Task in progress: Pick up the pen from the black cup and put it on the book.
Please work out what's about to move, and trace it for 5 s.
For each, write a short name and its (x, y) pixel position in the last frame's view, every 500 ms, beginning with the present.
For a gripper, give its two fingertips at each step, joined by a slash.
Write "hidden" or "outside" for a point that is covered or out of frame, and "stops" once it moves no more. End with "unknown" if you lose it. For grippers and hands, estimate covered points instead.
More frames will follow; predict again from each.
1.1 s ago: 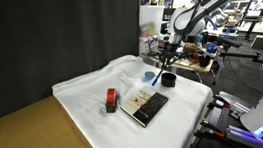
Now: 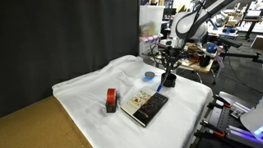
pen with blue cap: (163, 83) (165, 87) (162, 90) (159, 93) (152, 94) (150, 96) (152, 98) (154, 100) (155, 101) stops
gripper: (167, 73)/(169, 74) (169, 78)/(171, 79) (166, 81)/(168, 82) (163, 84)/(165, 85) (157, 84)/(159, 85) (154, 86)/(156, 87) (158, 93)/(160, 94) (159, 94)/(162, 95) stops

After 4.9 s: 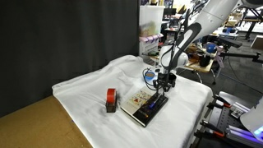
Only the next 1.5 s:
gripper: (157, 93)/(163, 95) (155, 91)/(166, 94) (154, 87)/(164, 91) (148, 78)/(158, 83)

